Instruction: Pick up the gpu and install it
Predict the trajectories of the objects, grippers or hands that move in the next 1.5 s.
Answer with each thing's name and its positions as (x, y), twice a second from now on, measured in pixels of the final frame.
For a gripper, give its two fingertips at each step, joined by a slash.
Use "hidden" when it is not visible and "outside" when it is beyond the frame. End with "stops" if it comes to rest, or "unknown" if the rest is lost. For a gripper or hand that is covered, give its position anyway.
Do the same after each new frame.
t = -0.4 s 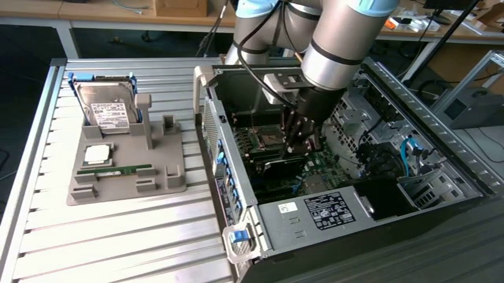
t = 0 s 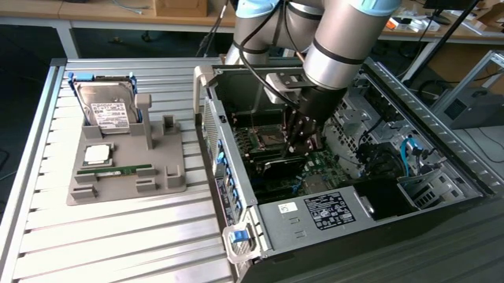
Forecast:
gripper: (287, 154)/(288, 155) (290, 153)/(290, 153) (294, 150)/(294, 150) (297, 146)/(297, 146)

